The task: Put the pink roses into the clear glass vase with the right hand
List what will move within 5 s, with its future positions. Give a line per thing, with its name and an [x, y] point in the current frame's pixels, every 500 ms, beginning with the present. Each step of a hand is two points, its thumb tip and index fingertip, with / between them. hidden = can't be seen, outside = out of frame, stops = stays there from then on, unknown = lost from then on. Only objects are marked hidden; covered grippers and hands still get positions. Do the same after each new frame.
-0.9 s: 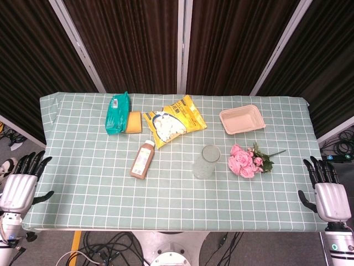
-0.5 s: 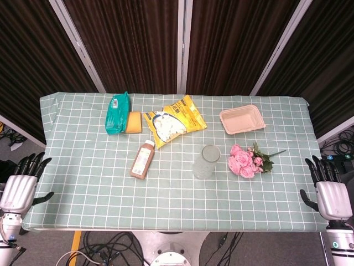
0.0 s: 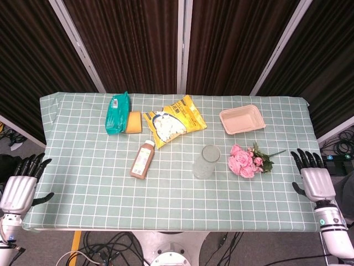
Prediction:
pink rose bouquet: [251, 161] [251, 161] [251, 161] [250, 159] [253, 160] [262, 143] [269, 128] [272, 128] [261, 130] [246, 132] [232, 136]
right robot hand: [293, 182]/[291, 152] [268, 176]/[257, 146] [258, 175]/[244, 145] [254, 171]/[239, 142] [255, 168]/[245, 147] [268, 155]/[260, 130] [278, 145]/[270, 110] [276, 147]/[269, 108] [263, 149]/[257, 114] [248, 149]/[243, 119] [234, 151]/[230, 126]

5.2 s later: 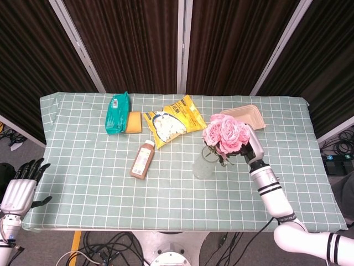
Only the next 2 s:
pink rose bouquet: [226, 138] [219, 141] [213, 143] [209, 144] [209, 144]
right robot hand: [228, 153]/[224, 129] [223, 157]/[218, 130] [221, 160]/[214, 127] [220, 161]/[216, 121] [247, 170]/[253, 129]

